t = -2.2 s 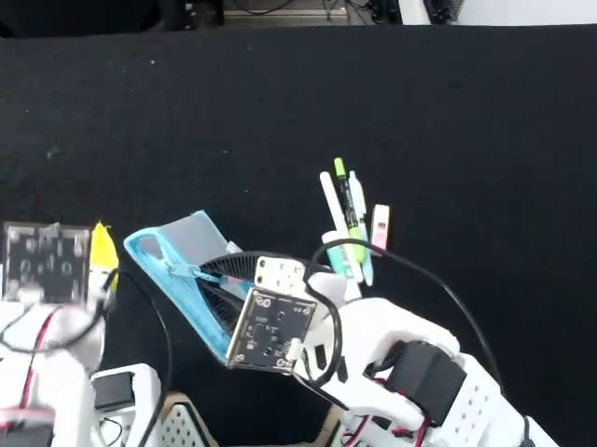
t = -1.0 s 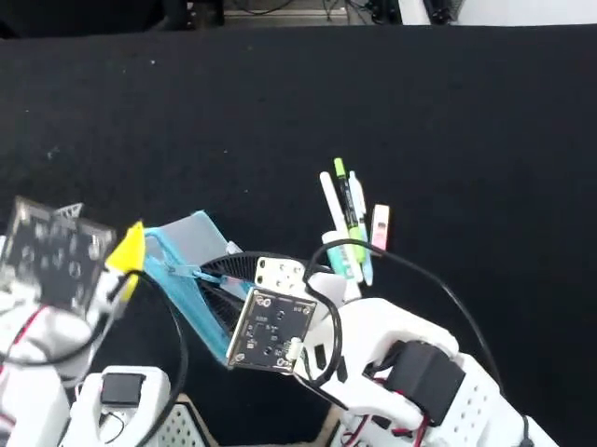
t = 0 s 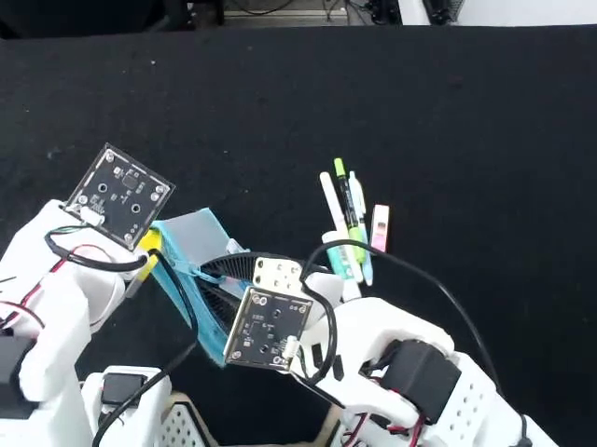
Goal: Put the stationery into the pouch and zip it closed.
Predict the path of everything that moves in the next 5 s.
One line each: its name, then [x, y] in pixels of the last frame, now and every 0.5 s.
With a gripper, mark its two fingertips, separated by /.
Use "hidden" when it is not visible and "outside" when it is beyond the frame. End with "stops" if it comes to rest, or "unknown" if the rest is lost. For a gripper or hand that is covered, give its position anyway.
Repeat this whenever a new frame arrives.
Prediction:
blue mesh zipper pouch: [205, 278] [188, 259] [179, 247] [184, 247] [189, 246] [191, 221] [192, 196] [191, 196] [187, 195] stops
left gripper: [157, 230]/[146, 223] [132, 225]/[124, 218] [121, 224]/[113, 217] [128, 229]/[121, 223] [136, 235]/[129, 229] [140, 218]/[133, 213] [145, 202]/[137, 197] [146, 205]/[139, 200] [137, 206]/[130, 201] stops
right gripper: [195, 277]/[201, 267] [217, 269]/[223, 259] [233, 259]/[239, 247] [240, 244]/[246, 231] [247, 229]/[254, 215] [259, 217]/[266, 206] [271, 205]/[278, 197] [237, 233]/[269, 202] [227, 229]/[272, 181] [229, 234]/[261, 201] [260, 206]/[279, 185]

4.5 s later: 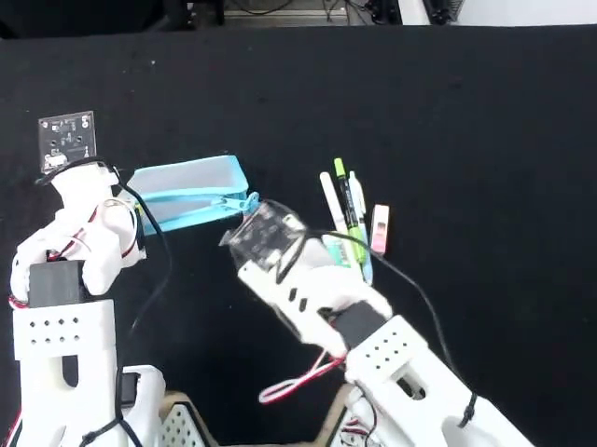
right gripper: [229, 234]/[261, 201] [260, 206]/[279, 185] [289, 187]/[299, 170] [303, 176]/[313, 162] [306, 178]/[323, 163] [308, 187]/[336, 168] [323, 182]/[363, 166] [354, 171]/[397, 163] [370, 186]/[408, 184] [371, 209]/[404, 210] [371, 219]/[400, 221]

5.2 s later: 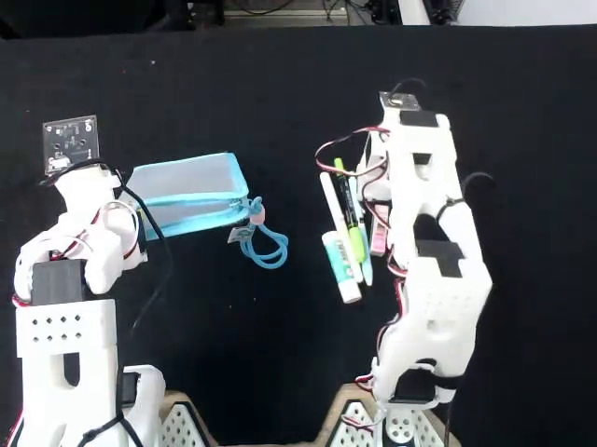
pink eraser: [380, 230] [382, 230] [393, 213] [391, 210] [391, 208] [397, 207] [373, 205] [306, 202] [239, 199] [201, 202] [208, 214]
right gripper: [370, 222]/[397, 223] [374, 222]/[395, 223] [383, 205]/[403, 205] [381, 202]/[400, 200] [381, 200]/[400, 198] [386, 198]/[407, 197] [362, 198]/[383, 194] [295, 200]/[315, 190] [229, 202]/[247, 186] [191, 208]/[208, 188] [196, 219]/[214, 200]

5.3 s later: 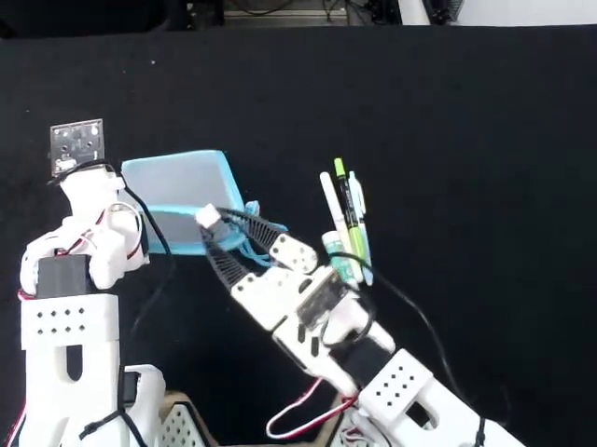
pink eraser: [212, 222] [210, 241] [213, 255] [199, 260] [191, 237] [190, 222] [191, 219] [194, 221] [197, 223] [199, 223] hidden
right gripper: [200, 226]/[217, 208] [202, 251]/[218, 231] [212, 271]/[229, 250] [212, 282]/[227, 260] [204, 262]/[221, 239] [204, 247]/[221, 225] [206, 245]/[222, 224] [208, 246]/[223, 225] [210, 247]/[225, 226] [204, 243]/[221, 221] [187, 231]/[209, 207]

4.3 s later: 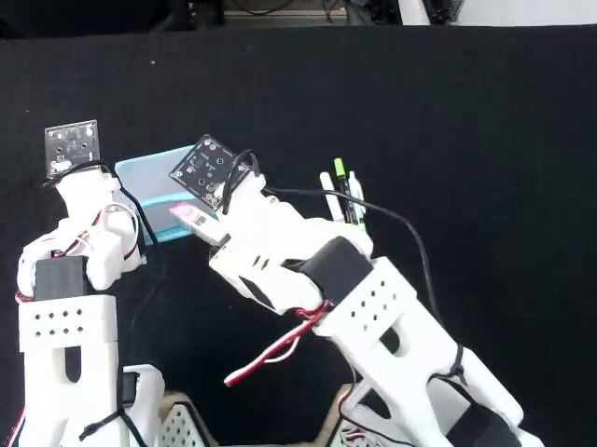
green and white glue stick: hidden hidden hidden hidden [341, 266] [340, 266] [340, 267] [349, 263] [407, 265] [446, 271] [451, 267]
right gripper: [211, 248]/[226, 226] [194, 236]/[214, 212] [177, 223]/[202, 198] [254, 202]/[284, 184] [317, 223]/[351, 211] [320, 246]/[354, 233] [323, 258]/[350, 247] [333, 254]/[356, 244] [394, 252]/[417, 249] [435, 256]/[458, 259] [441, 252]/[464, 257]

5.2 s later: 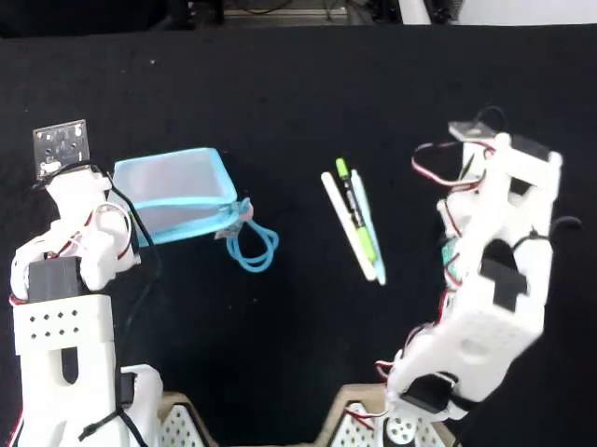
green and white glue stick: [452, 264] [385, 224] [316, 193] [246, 197] [195, 196] [188, 199] [191, 210] hidden hidden hidden hidden
right gripper: [443, 249]/[465, 254] [368, 218]/[399, 211] [295, 195]/[330, 177] [225, 201]/[252, 179] [175, 199]/[196, 177] [170, 202]/[190, 180] [182, 216]/[200, 195] [192, 225]/[211, 203] [198, 230]/[219, 206] [260, 183]/[289, 167] [314, 155]/[348, 144]

